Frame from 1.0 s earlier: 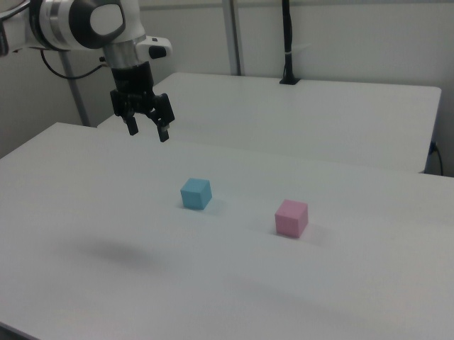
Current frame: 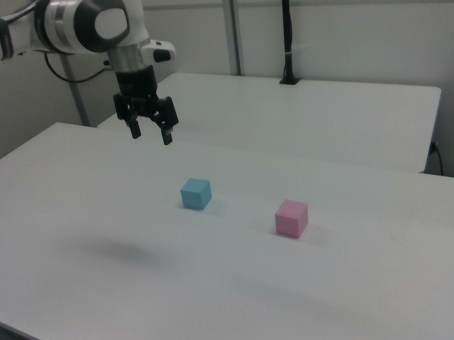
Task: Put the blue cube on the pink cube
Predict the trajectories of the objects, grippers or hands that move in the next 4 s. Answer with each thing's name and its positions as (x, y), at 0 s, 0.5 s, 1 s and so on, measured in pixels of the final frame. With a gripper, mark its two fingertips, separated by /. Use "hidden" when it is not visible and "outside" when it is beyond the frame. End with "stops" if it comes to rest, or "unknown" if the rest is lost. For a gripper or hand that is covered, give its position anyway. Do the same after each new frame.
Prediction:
blue cube: (196, 193) (196, 193) (196, 192) (198, 187) (202, 184) (240, 186) (277, 189) (287, 194) (292, 199)
gripper: (169, 143)/(140, 138) (188, 167)/(160, 162) (200, 189)/(174, 184) (203, 198)/(179, 194) (210, 189)/(194, 186) (264, 187)/(244, 184) (291, 194)/(269, 192) (306, 203)/(276, 201) (304, 180)/(269, 179)

